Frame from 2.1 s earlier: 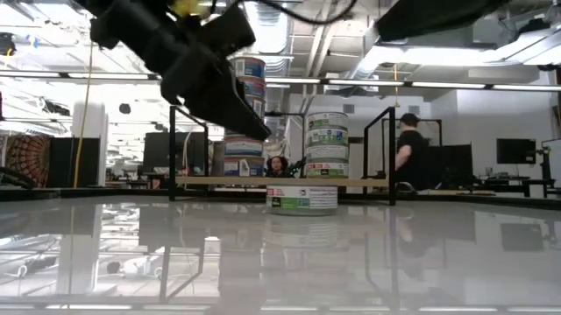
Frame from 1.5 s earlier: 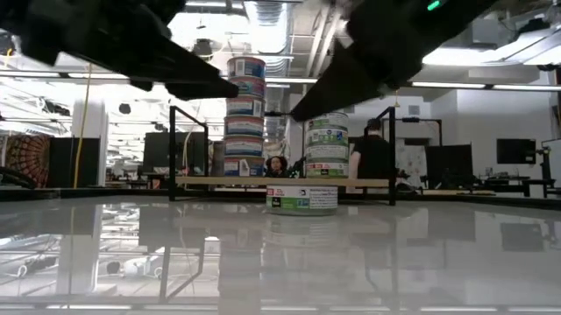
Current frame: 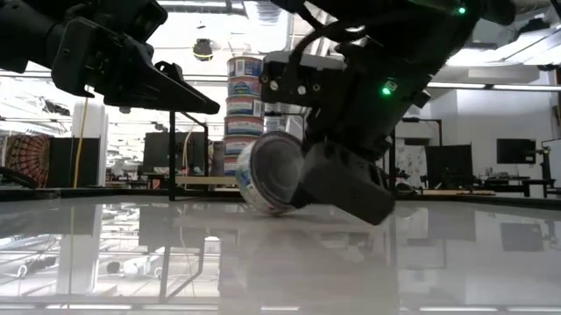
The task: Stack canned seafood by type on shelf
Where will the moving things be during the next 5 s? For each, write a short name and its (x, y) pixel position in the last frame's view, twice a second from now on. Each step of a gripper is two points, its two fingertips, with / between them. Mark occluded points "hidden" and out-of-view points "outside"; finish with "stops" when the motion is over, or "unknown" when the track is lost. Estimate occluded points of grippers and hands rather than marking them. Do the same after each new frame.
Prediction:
green and white tuna can: (273, 173) (252, 188) (236, 199) (247, 199) (273, 173) (241, 173) (247, 175) (249, 175) stops
robot's left gripper: (219, 109)/(206, 108) (208, 140)/(193, 135) (210, 140)/(198, 141) (209, 142)/(197, 145) (209, 143)/(198, 145) (194, 157)/(165, 152) (199, 151)/(172, 146) (178, 129)/(167, 123) (150, 86)/(136, 67) (143, 80)/(126, 55) (133, 93)/(111, 68)
robot's right gripper: (297, 200)/(297, 197) (284, 112)/(289, 108) (241, 184)/(247, 169) (257, 205)/(258, 200) (281, 222)/(281, 220) (291, 185)/(292, 181) (286, 111)/(283, 104) (290, 114)/(267, 96) (276, 101)/(251, 86) (238, 118)/(206, 96) (290, 149)/(248, 133)

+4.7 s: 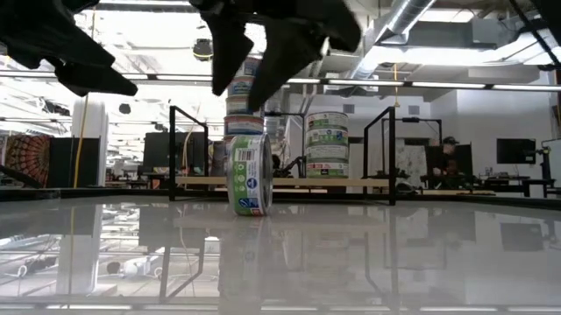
green and white tuna can: (250, 175) (255, 176) (260, 176) (264, 165) (268, 137) (272, 108) (316, 52) (316, 76) (323, 84) (325, 96) (328, 100)
robot's left gripper: (137, 86)/(116, 60) (132, 94)/(109, 69) (130, 95)/(107, 69) (128, 99)/(104, 76) (128, 100)/(104, 77) (131, 98)/(110, 78) (154, 69)/(131, 51) (164, 83)/(136, 77) (161, 90)/(132, 88) stops
robot's right gripper: (252, 111)/(217, 95) (279, 146)/(236, 126) (285, 145)/(249, 131) (284, 155)/(246, 143) (260, 160)/(235, 151) (283, 99)/(267, 96) (321, 44)/(322, 48) (320, 62)/(323, 70) (327, 74)/(328, 86) (329, 89)/(331, 101) (333, 92)/(337, 104)

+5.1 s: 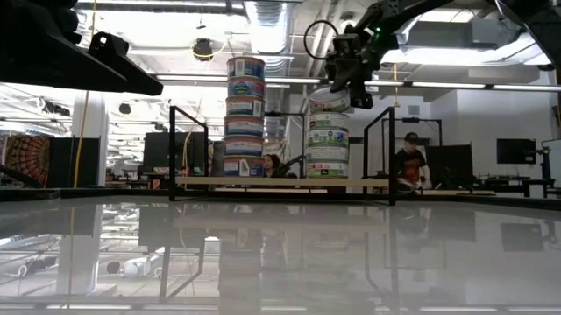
green and white tuna can: hidden hidden hidden hidden hidden hidden (196, 203) (232, 200) (233, 200) (233, 200) (249, 200)
robot's left gripper: (161, 88)/(129, 86) (160, 88)/(129, 86) (157, 89)/(119, 86) (154, 94)/(113, 92) (132, 82)/(59, 59) (19, 166)/outside (208, 157)/(188, 185) (217, 70)/(203, 74) (182, 87)/(163, 73) (176, 101)/(167, 94) (166, 115)/(164, 120)
robot's right gripper: (332, 91)/(337, 104) (332, 92)/(339, 109) (332, 96)/(341, 112) (351, 64)/(358, 80) (312, 6)/(314, 26) (322, 17)/(318, 29) (325, 30)/(323, 41) (333, 57)/(328, 61) (235, 144)/(239, 129) (242, 188)/(242, 176) (269, 196)/(269, 191)

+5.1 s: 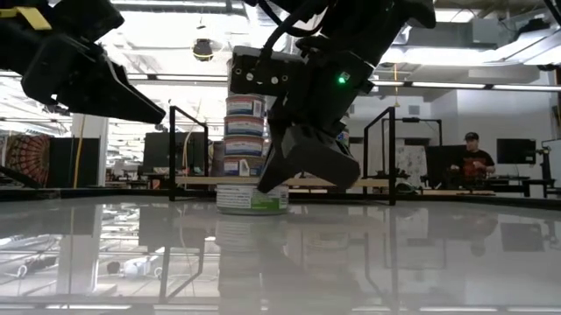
green and white tuna can: (252, 199) (260, 199) (255, 172) (232, 171) (225, 170) (237, 170) (240, 169) (243, 171) stops
robot's left gripper: (166, 115)/(164, 119) (166, 114)/(164, 118) (167, 114)/(164, 117) (184, 139)/(167, 131) (219, 149)/(212, 141) (232, 146)/(221, 139) (191, 121)/(166, 113) (176, 106)/(151, 98) (150, 11)/outside outside outside
robot's right gripper: (271, 196)/(270, 193) (274, 199)/(274, 197) (277, 202)/(276, 199) (283, 118)/(275, 112) (249, 133)/(231, 113) (234, 119)/(213, 103) (250, 131)/(220, 115) (290, 112)/(247, 95) (284, 114)/(236, 91) (270, 121)/(229, 100) (279, 141)/(235, 122)

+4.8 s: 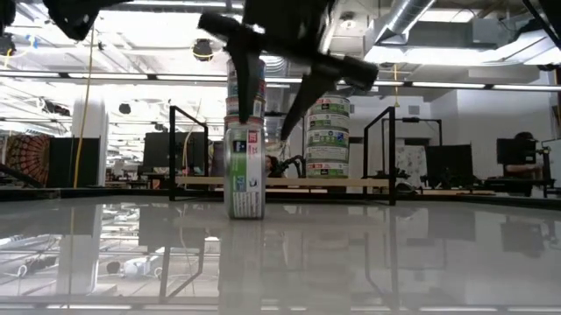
green and white tuna can: (245, 171) (250, 171) (239, 174) (248, 175) (249, 176) (249, 176) (250, 176) (251, 176) (255, 175) (271, 134) (295, 67)
robot's left gripper: outside outside (127, 4)/outside (124, 8)/outside (124, 8)/outside (124, 11)/outside (123, 12)/outside (118, 19)/outside (119, 23)/outside (127, 24)/outside (127, 25)/outside
robot's right gripper: (285, 135)/(244, 118) (275, 141)/(226, 118) (263, 186)/(212, 165) (230, 156)/(187, 132) (259, 136)/(226, 122) (257, 157)/(227, 144) (272, 130)/(254, 130) (278, 151)/(250, 149) (262, 157)/(250, 159) (317, 123)/(307, 137) (318, 34)/(311, 51)

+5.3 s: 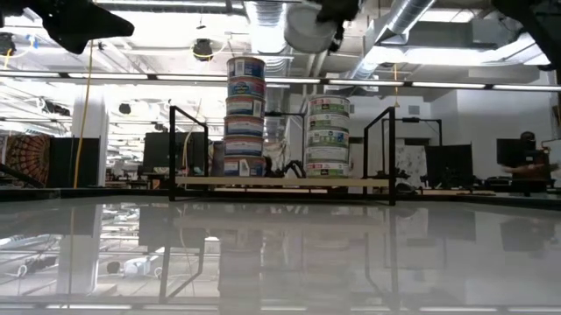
green and white tuna can: (309, 27) (330, 75) (333, 80) (333, 83) (332, 87) (332, 90) stops
robot's left gripper: (132, 25)/outside (151, 60)/(139, 52) (158, 41)/(149, 36) (157, 25)/(148, 21) (162, 29)/(154, 27) (164, 28)/(156, 28) (165, 23)/(159, 25) (165, 23)/(159, 24) outside outside (155, 4)/outside
robot's right gripper: (319, 18)/(315, 34) (334, 61)/(333, 75) (340, 66)/(340, 82) (338, 76)/(342, 96) (334, 76)/(340, 98) (334, 66)/(339, 85) (358, 95)/(361, 105) (359, 94)/(362, 103) (362, 44)/(366, 56) (378, 16)/(381, 32) outside/(380, 2)

